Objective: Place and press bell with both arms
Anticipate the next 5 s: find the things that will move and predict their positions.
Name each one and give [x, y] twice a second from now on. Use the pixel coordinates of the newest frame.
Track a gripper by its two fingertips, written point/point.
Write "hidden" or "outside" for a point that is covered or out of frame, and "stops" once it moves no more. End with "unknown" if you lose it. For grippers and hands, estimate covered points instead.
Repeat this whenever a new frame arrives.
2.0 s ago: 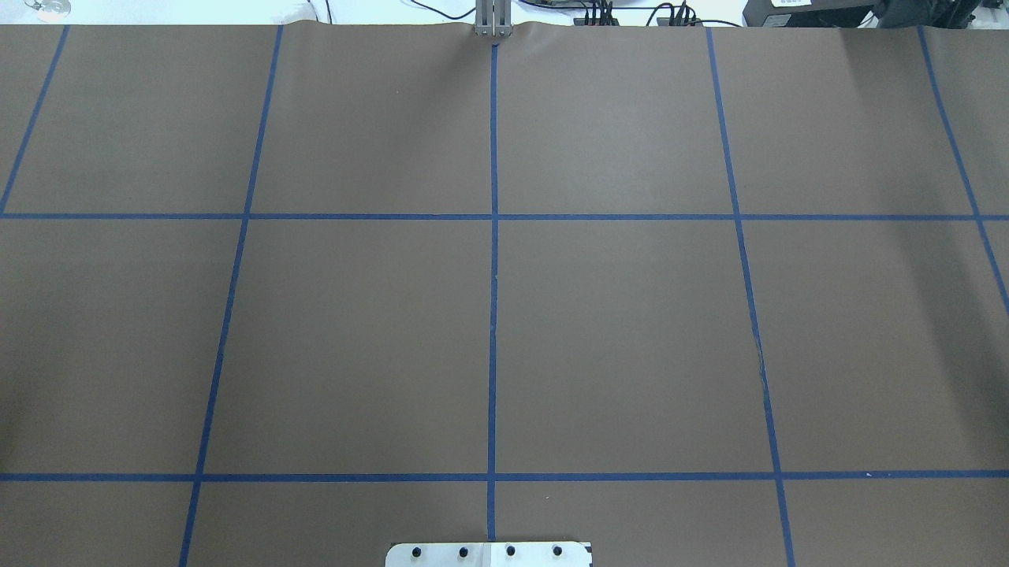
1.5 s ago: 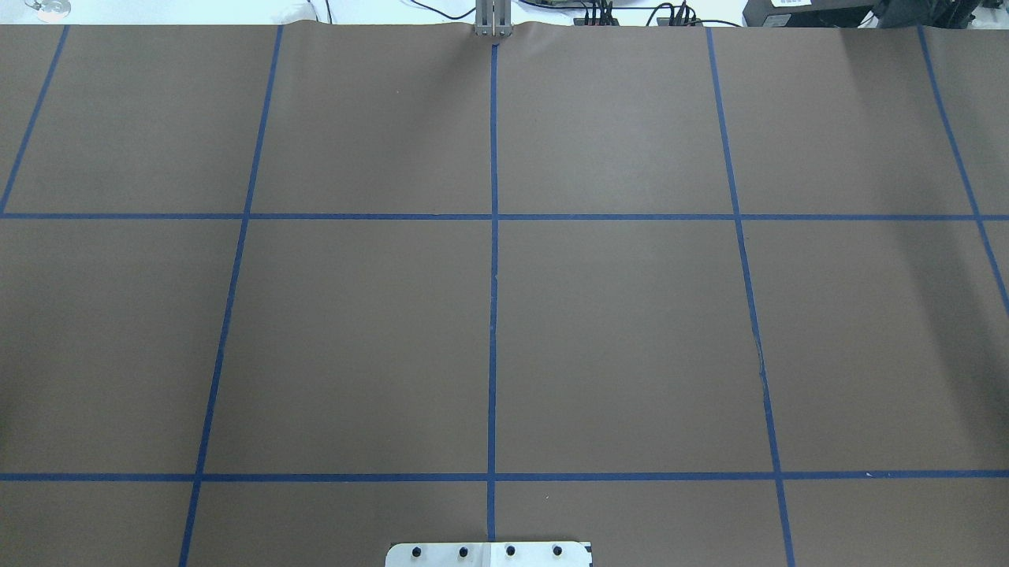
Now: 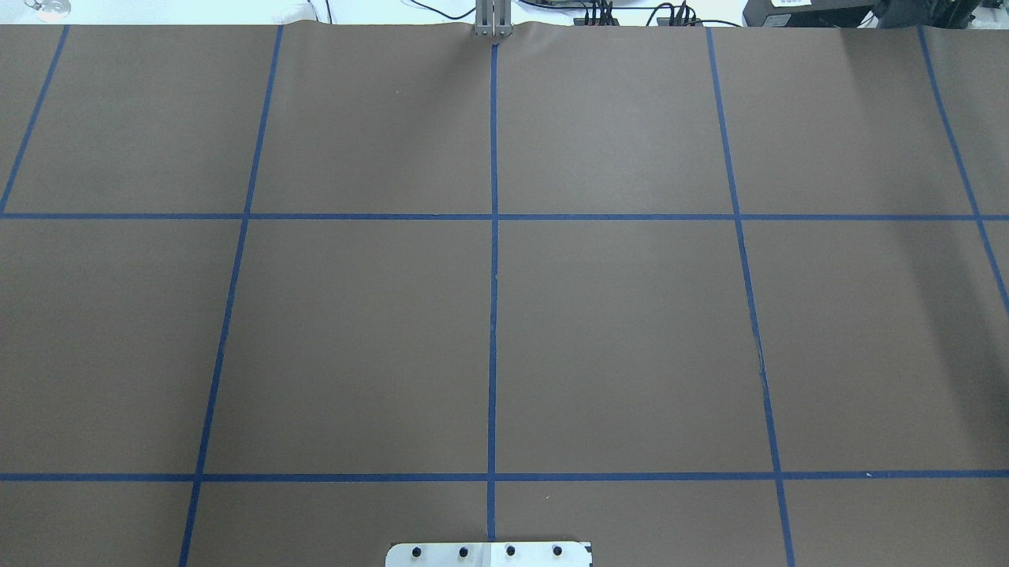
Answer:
light blue call bell: hidden hidden hidden hidden hidden hidden hidden hidden hidden [92, 190] [289, 196]
robot's left gripper: outside outside outside outside outside outside outside outside outside/[7, 253] [83, 193]/[125, 178] [291, 203]/[331, 186]

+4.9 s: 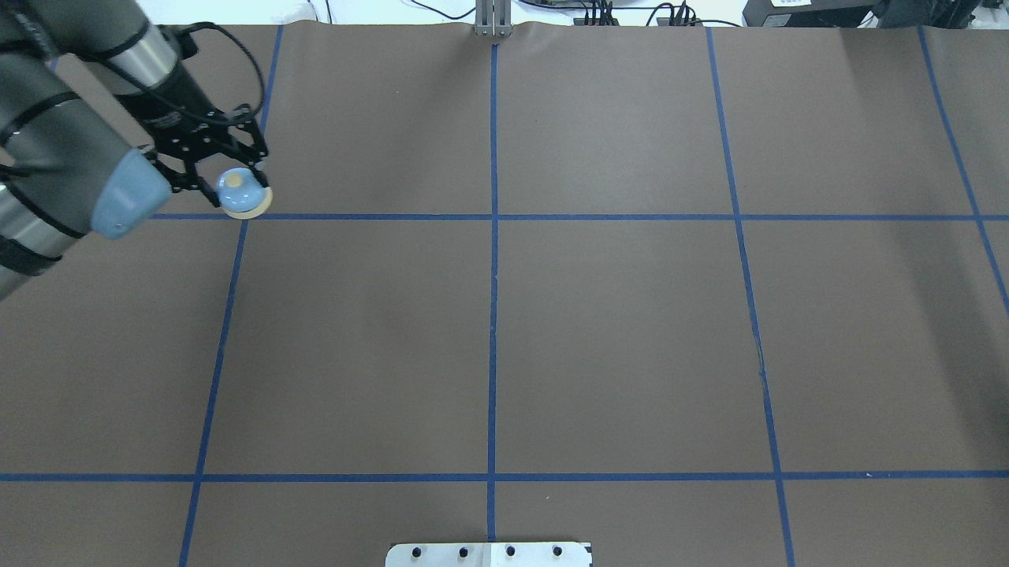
light blue call bell: [244, 194] [394, 201] [448, 217] [477, 224] [485, 223] [487, 218] stops
robot's left gripper: [236, 201]/[277, 184] [383, 209]/[420, 192] [448, 226]/[484, 210] [467, 233]/[502, 218] [476, 224]/[511, 210] [480, 218]/[513, 203] [481, 217]/[514, 203] [477, 220]/[517, 203] [472, 216]/[523, 194] [439, 156]/[493, 130] [332, 119]/[389, 94]

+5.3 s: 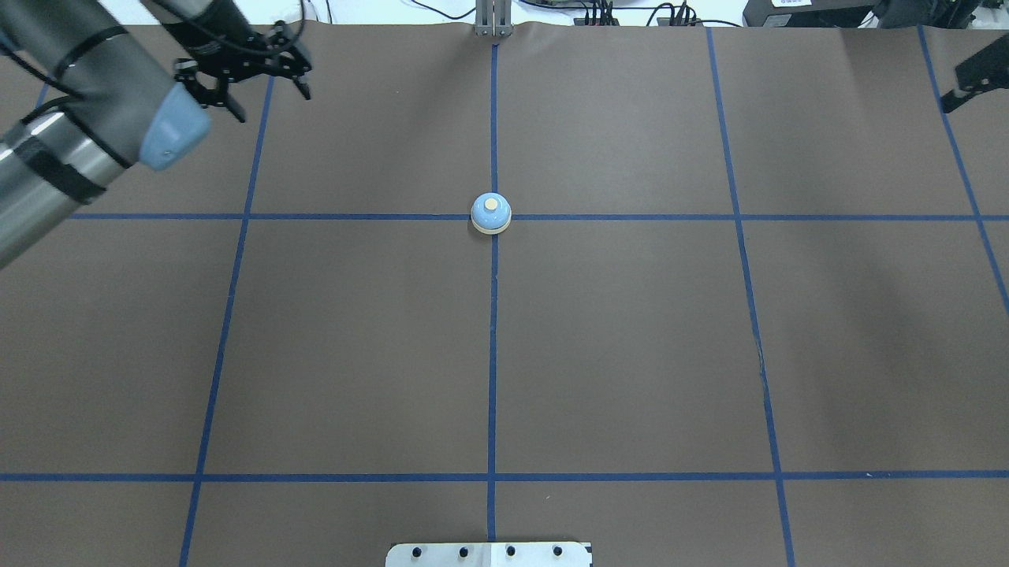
robot's left gripper: [252, 116]/[310, 96] [84, 115]/[143, 106] [30, 129]/[91, 123] [26, 136]/[87, 130] [26, 141]/[87, 135] stops
robot's right gripper: [946, 110]/outside [776, 120]/[843, 133] [640, 152]/[705, 169] [549, 148]/[604, 169] [499, 152]/[548, 171] [485, 173]/[516, 187] [487, 182]/[487, 182] [489, 193]/[489, 193] [490, 192]/[490, 192] [486, 187]/[486, 187] [494, 190]/[494, 190]

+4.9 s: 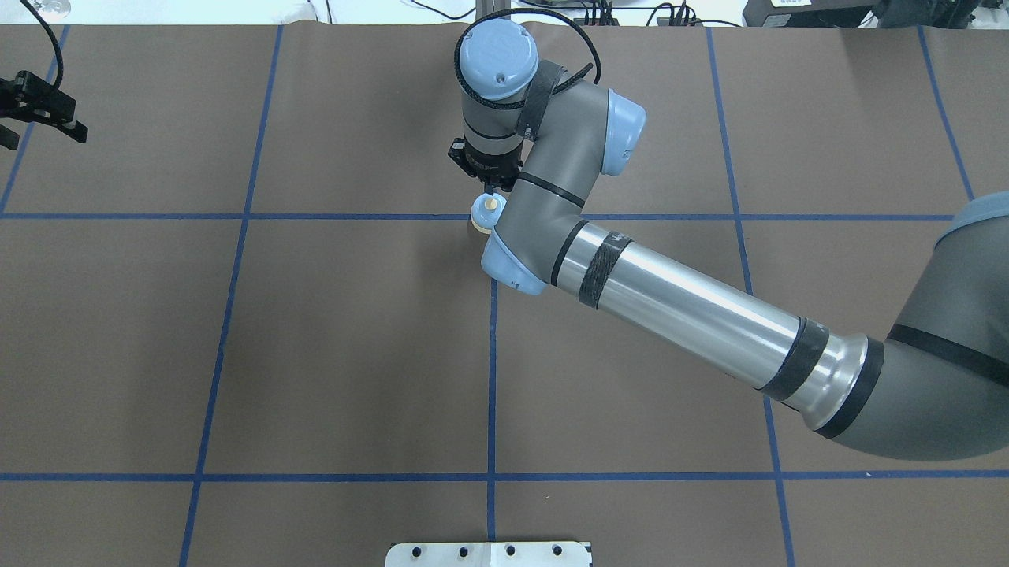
robot's left gripper: [32, 142]/[93, 136] [32, 143]/[92, 137] [32, 143]/[92, 137] [32, 143]/[92, 137] [32, 142]/[93, 136] [32, 142]/[93, 136] [32, 142]/[93, 136] [33, 143]/[94, 137] [33, 142]/[94, 136] [31, 141]/[92, 135] outside/[60, 130]
robot's right gripper: [492, 189]/[492, 189] [495, 193]/[495, 193] [494, 199]/[494, 199] [493, 202]/[493, 202] [492, 201]/[492, 201] [487, 188]/[487, 188] [494, 198]/[494, 198] [494, 199]/[494, 199] [490, 173]/[490, 173] [517, 149]/[542, 159] [659, 150]/[725, 155]

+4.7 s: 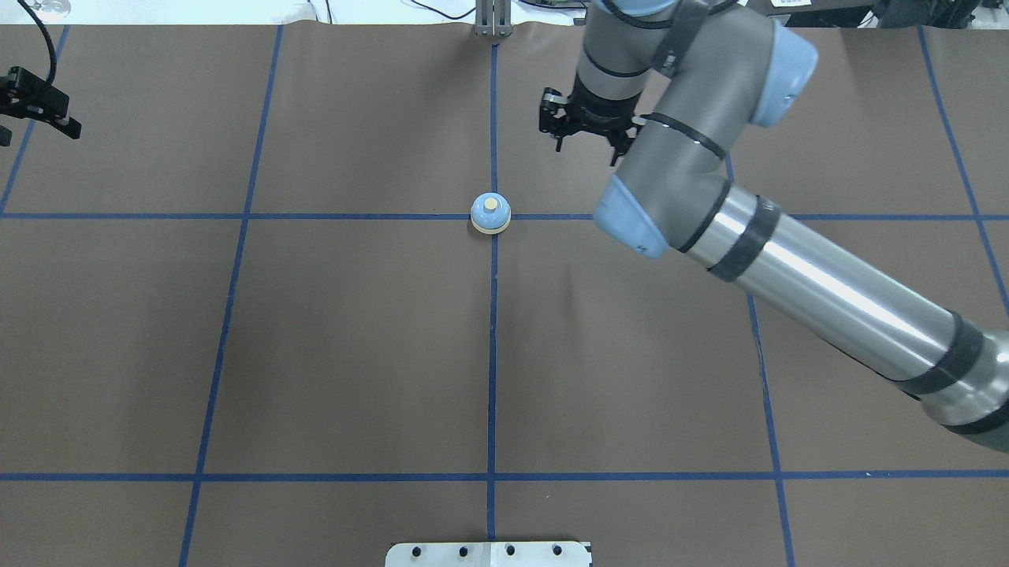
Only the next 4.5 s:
robot's left gripper: [24, 138]/[86, 132] outside/[19, 137] outside outside outside outside outside outside stops
robot's right gripper: [563, 148]/[609, 160] [740, 159]/[808, 155] [936, 192]/[1005, 176] outside outside outside outside outside outside outside

